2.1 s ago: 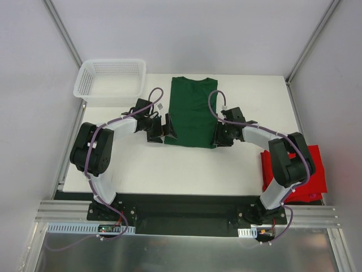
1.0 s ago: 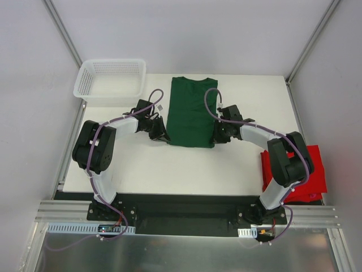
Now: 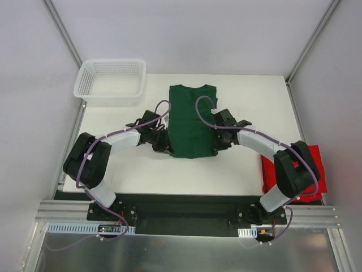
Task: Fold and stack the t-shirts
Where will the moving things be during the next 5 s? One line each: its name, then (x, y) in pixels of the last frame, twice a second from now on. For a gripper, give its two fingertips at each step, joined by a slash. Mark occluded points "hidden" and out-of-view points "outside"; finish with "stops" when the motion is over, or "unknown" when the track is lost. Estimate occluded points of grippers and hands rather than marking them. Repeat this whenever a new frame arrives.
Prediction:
dark green t-shirt: (193, 122) (196, 130) (196, 133) (196, 136) (194, 136) (193, 136) (193, 132) (193, 127) (192, 123) stops
robot's left gripper: (174, 152)/(174, 152) (172, 161)/(173, 161) (172, 163)/(172, 163) (170, 167)/(170, 167) (170, 170)/(171, 170) (170, 170)/(170, 170) (171, 158)/(171, 158) (172, 140)/(172, 140) (170, 136)/(170, 136) stops
robot's right gripper: (213, 150)/(214, 150) (217, 162)/(218, 162) (218, 167)/(218, 167) (218, 168)/(218, 168) (219, 165)/(219, 165) (218, 165)/(219, 165) (220, 156)/(220, 156) (220, 146)/(220, 146) (219, 134)/(220, 133) (218, 130)/(219, 130) (217, 136)/(217, 136)

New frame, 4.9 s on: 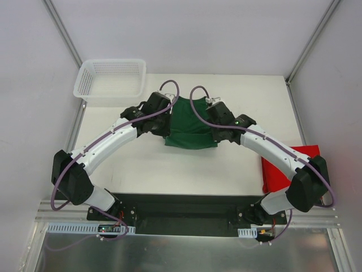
dark green t-shirt: (191, 124) (191, 124) (191, 125) (191, 125) (192, 128) (191, 132) (190, 134) (190, 132) (189, 133) stops
robot's left gripper: (169, 133)/(169, 133) (167, 136)/(168, 136) (167, 137)/(167, 137) (165, 136)/(165, 136) (166, 142)/(166, 142) (164, 152)/(165, 152) (163, 151)/(163, 151) (166, 138)/(166, 138) (160, 131)/(160, 131) (157, 137)/(157, 137) (153, 146)/(153, 146)
robot's right gripper: (217, 135)/(218, 135) (218, 140)/(218, 140) (217, 143)/(217, 143) (218, 143)/(218, 143) (219, 146)/(219, 146) (218, 153)/(218, 153) (218, 153)/(218, 152) (222, 141)/(222, 141) (214, 139)/(214, 139) (212, 143)/(212, 143) (209, 151)/(209, 151)

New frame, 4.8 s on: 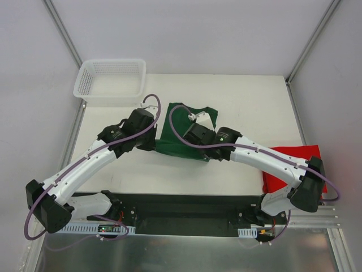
dark green t-shirt: (187, 133) (188, 134) (189, 134) (189, 133) (188, 130) (189, 127) (190, 122) (190, 117) stops
robot's left gripper: (153, 144)/(154, 144) (156, 145)/(156, 146) (165, 132)/(166, 132) (166, 127)/(166, 127) (164, 116)/(165, 116) (167, 110)/(167, 110) (169, 103)/(169, 103) (168, 94)/(168, 94) (172, 93)/(173, 93) (157, 91)/(174, 96) (162, 94)/(180, 99)
robot's right gripper: (209, 149)/(210, 149) (212, 156)/(212, 156) (219, 147)/(219, 147) (216, 137)/(216, 137) (214, 124)/(215, 124) (217, 118)/(218, 118) (218, 111)/(218, 111) (218, 102)/(219, 102) (220, 103)/(221, 103) (215, 113)/(232, 112) (207, 112)/(218, 109)

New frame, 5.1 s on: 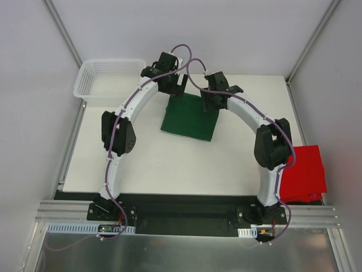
dark green t-shirt: (190, 116) (190, 116) (190, 116) (189, 117) (188, 117) (188, 117) (188, 118) (188, 120) (188, 120) (188, 120) (190, 131)
robot's left gripper: (163, 91)/(181, 96) (165, 93)/(181, 99) (167, 85)/(183, 92) (165, 90)/(180, 96) (156, 88)/(173, 95) (159, 94)/(176, 100) (161, 99)/(176, 105) (154, 101)/(172, 105) (146, 107)/(166, 108) (126, 126)/(148, 125) (125, 132)/(147, 131)
robot's right gripper: (206, 109)/(218, 107) (204, 104)/(221, 99) (204, 114)/(221, 108) (198, 116)/(215, 108) (195, 118)/(212, 110) (194, 119)/(211, 111) (194, 122)/(211, 113) (192, 121)/(209, 113) (182, 110)/(198, 105) (181, 117)/(197, 111) (182, 127)/(196, 117)

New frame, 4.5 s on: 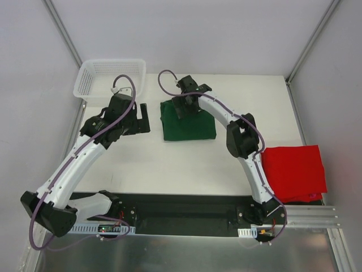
dark green t-shirt: (188, 120) (191, 132) (193, 144) (195, 153) (195, 153) (194, 152) (192, 151) stops
robot's left gripper: (125, 127)/(148, 125) (125, 132)/(147, 131) (124, 138)/(146, 137) (123, 140)/(145, 139) (144, 157)/(161, 152) (164, 151)/(172, 144) (169, 147)/(176, 141) (165, 148)/(175, 143) (161, 153)/(172, 147) stops
robot's right gripper: (182, 118)/(197, 112) (182, 127)/(196, 117) (189, 143)/(202, 131) (191, 154)/(205, 140) (190, 153)/(204, 142) (189, 153)/(204, 146) (187, 153)/(202, 146) (186, 152)/(201, 146) stops

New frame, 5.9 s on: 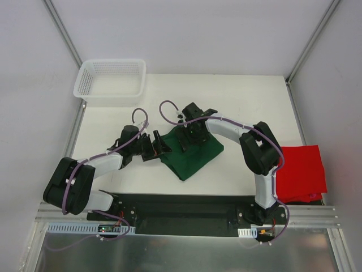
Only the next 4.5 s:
robot's left gripper: (159, 155)/(172, 149) (162, 152)/(173, 147) (166, 153)/(177, 148) (171, 159)/(182, 155) (170, 162)/(182, 158) (170, 168)/(182, 162) (179, 171)/(191, 164) (172, 169)/(186, 164) (174, 169)/(188, 165) (183, 167)/(198, 164)

